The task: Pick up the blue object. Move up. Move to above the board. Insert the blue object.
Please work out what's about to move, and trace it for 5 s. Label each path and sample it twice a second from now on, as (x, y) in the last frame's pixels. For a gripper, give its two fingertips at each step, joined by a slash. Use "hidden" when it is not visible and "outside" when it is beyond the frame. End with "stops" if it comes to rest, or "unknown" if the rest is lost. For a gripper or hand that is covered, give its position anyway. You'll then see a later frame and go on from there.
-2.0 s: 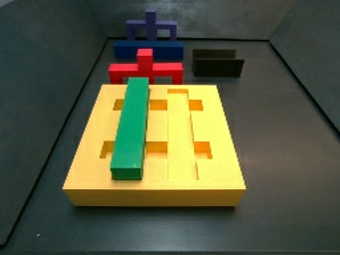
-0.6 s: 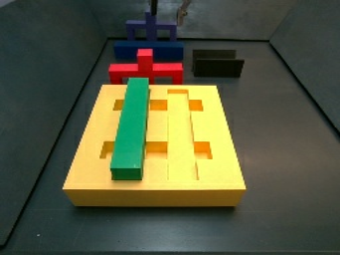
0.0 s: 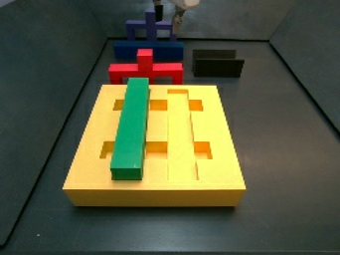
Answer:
robot gripper: (159, 21)/(176, 34) (160, 25)/(171, 38) (156, 29)/(163, 42) (146, 36)/(150, 49) (139, 40)/(140, 53) (138, 42)/(138, 54) (136, 44)/(136, 55) (136, 46)/(135, 55) (136, 47)/(135, 54) (136, 48)/(135, 53) (137, 46)/(137, 51)

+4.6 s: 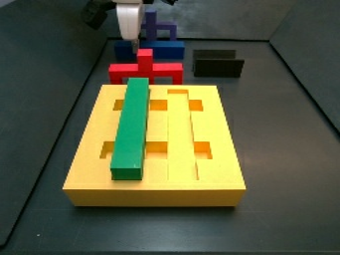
blue rectangular bar: (149, 50) (151, 47) (152, 45) (153, 37) (150, 1) hidden hidden hidden hidden hidden hidden
robot gripper: (136, 48)/(135, 53) (137, 46)/(137, 51) (139, 44)/(138, 49) (140, 42)/(140, 47) outside outside outside outside outside outside outside

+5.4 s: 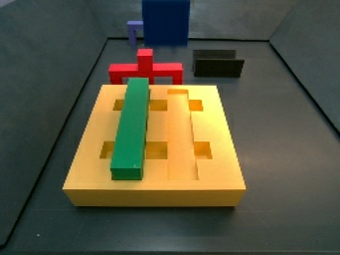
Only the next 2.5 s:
blue rectangular bar: (166, 14) (172, 62) (174, 95) (174, 124) (176, 130) (183, 126)
robot gripper: outside (155, 79)/(193, 79) (156, 102)/(192, 103) (157, 132)/(191, 133) (160, 139)/(193, 140) (167, 135)/(198, 136)

